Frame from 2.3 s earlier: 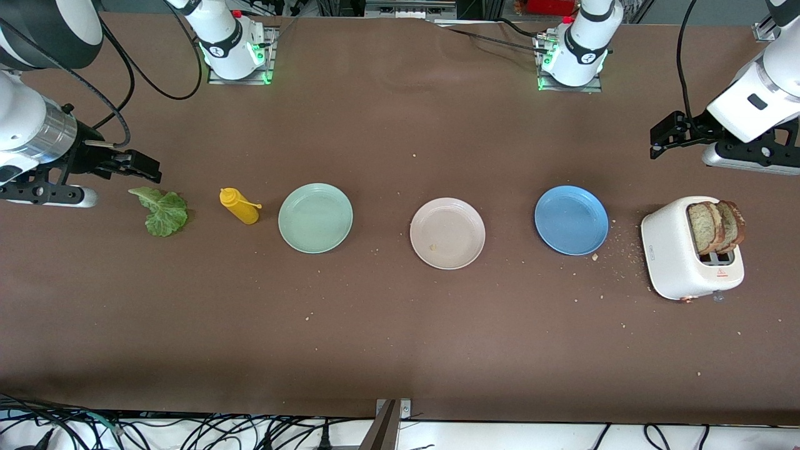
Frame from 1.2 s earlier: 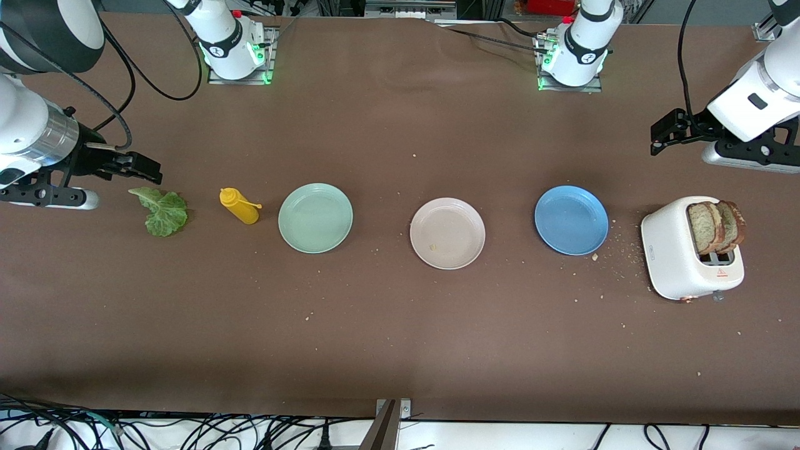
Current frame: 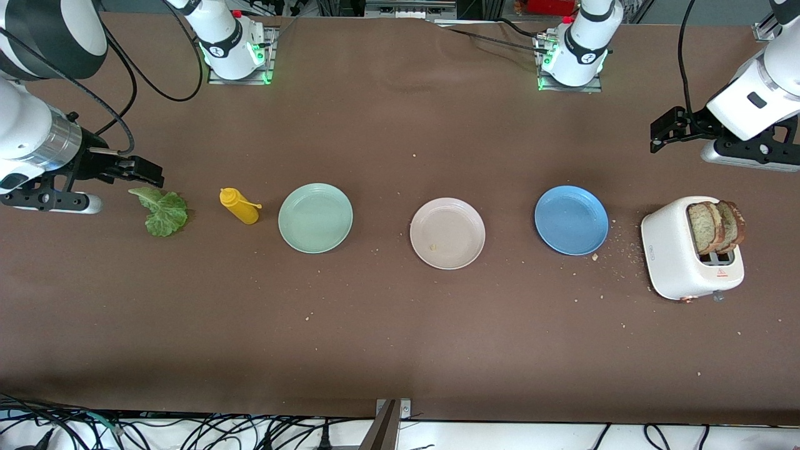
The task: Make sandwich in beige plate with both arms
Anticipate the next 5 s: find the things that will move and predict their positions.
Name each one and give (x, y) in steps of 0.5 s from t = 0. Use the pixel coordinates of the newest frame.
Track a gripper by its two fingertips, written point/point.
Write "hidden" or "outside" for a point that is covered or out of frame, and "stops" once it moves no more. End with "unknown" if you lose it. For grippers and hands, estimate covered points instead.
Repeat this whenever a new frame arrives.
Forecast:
bread slice: (700, 228) (700, 228) (700, 228) (700, 228) (700, 228) (700, 228) (702, 226) (713, 222) (715, 215) (661, 210) (577, 216)
robot's left gripper: (654, 148)/(705, 155) (653, 147)/(704, 154) (663, 149)/(714, 154) (712, 182)/(762, 180) (708, 224)/(753, 220) (694, 230)/(734, 226) (698, 224)/(713, 222) (719, 215)/(723, 214) (739, 199)/(743, 199) (679, 196)/(683, 196) (592, 209)/(594, 209)

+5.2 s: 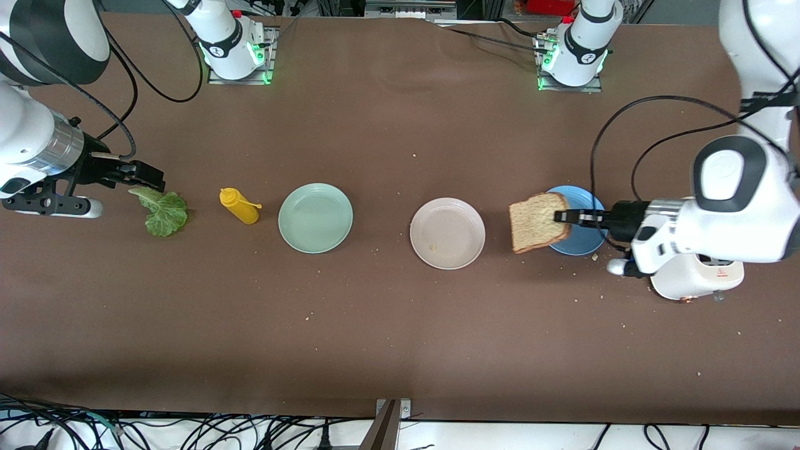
bread slice: (539, 221) (489, 220) (477, 225) (465, 230) (455, 235) (464, 239) stops
robot's left gripper: (555, 215)/(557, 215) (502, 219)/(504, 219) (476, 226)/(477, 226) (466, 230)/(468, 231) (465, 229)/(476, 232) (493, 224)/(513, 237) (527, 219)/(553, 236) (582, 210)/(621, 222) (640, 161)/(689, 170) (649, 139)/(701, 147) (650, 147)/(701, 155)
robot's right gripper: (116, 184)/(160, 188) (116, 184)/(161, 188) (116, 184)/(161, 188) (116, 184)/(161, 188) (117, 185)/(161, 188) (119, 190)/(163, 191) (110, 201)/(154, 188) (132, 217)/(158, 185) (160, 214)/(171, 179) (184, 217)/(188, 182) (208, 219)/(209, 185)

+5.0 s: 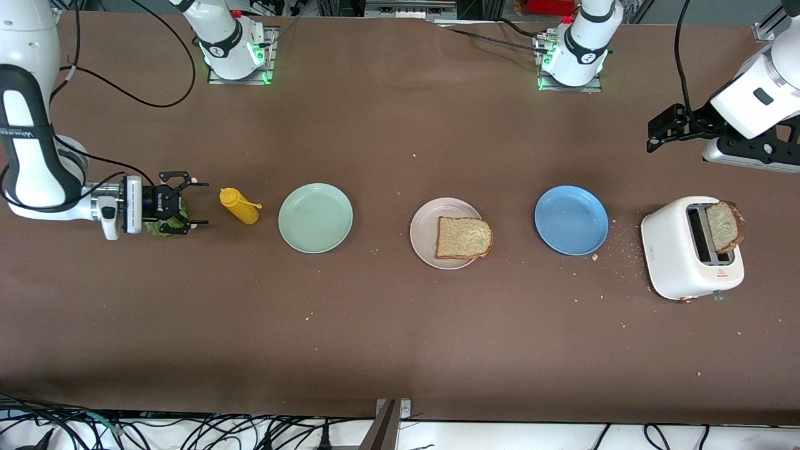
yellow mustard bottle: (239, 206) (239, 206) (239, 206) (236, 218) (234, 231) (247, 254) (296, 255) (344, 243) (365, 234) (385, 225) (397, 221)
robot's left gripper: (650, 147)/(701, 155) (646, 148)/(697, 155) (644, 148)/(694, 156) (643, 147)/(694, 155) (644, 147)/(695, 154) (644, 145)/(694, 152) (640, 138)/(690, 145) stops
robot's right gripper: (208, 219)/(209, 185) (221, 216)/(220, 183) (234, 218)/(232, 186) (244, 213)/(244, 197) (238, 235)/(238, 225) (246, 257)/(246, 253) (289, 256)/(290, 252) (332, 240)/(334, 237) (375, 222)/(376, 220) (397, 217)/(398, 215) (397, 222)/(397, 220)

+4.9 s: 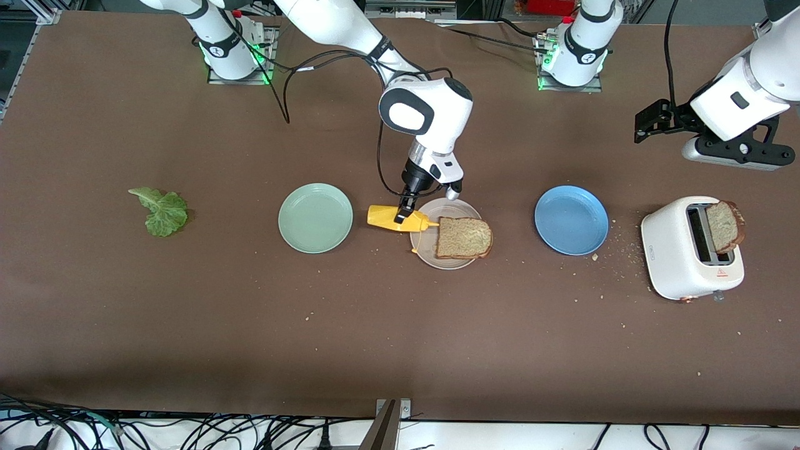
yellow mustard bottle: (399, 219) (387, 232) (315, 253) (251, 241) (215, 228) (219, 215) (225, 208) stops
robot's right gripper: (397, 221)/(398, 219) (388, 234)/(388, 232) (314, 256)/(315, 252) (243, 249)/(244, 245) (210, 225)/(210, 221) (226, 208)/(225, 204) (228, 208)/(227, 205) (234, 210)/(234, 207) (232, 222)/(229, 198) (197, 232)/(194, 199) (120, 229)/(123, 195)

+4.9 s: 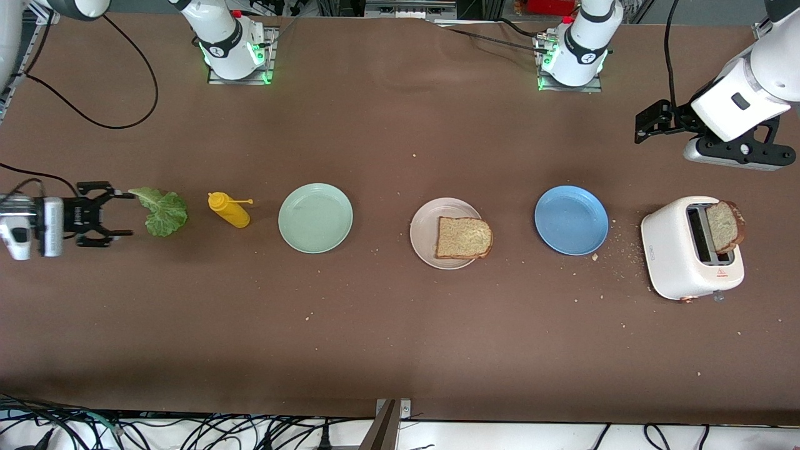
green lettuce leaf: (162, 211) (162, 211) (162, 211) (162, 211) (162, 211) (162, 211) (160, 215) (144, 229) (158, 218) (270, 214) (388, 213)
robot's right gripper: (136, 230)/(138, 196) (50, 223)/(72, 191) (94, 240)/(119, 214) (127, 227)/(150, 205) (140, 220)/(162, 198) (152, 215)/(164, 201) (155, 212)/(158, 210) (136, 225)/(138, 223) (146, 214)/(148, 212) (245, 197)/(248, 195) (374, 202)/(377, 200)

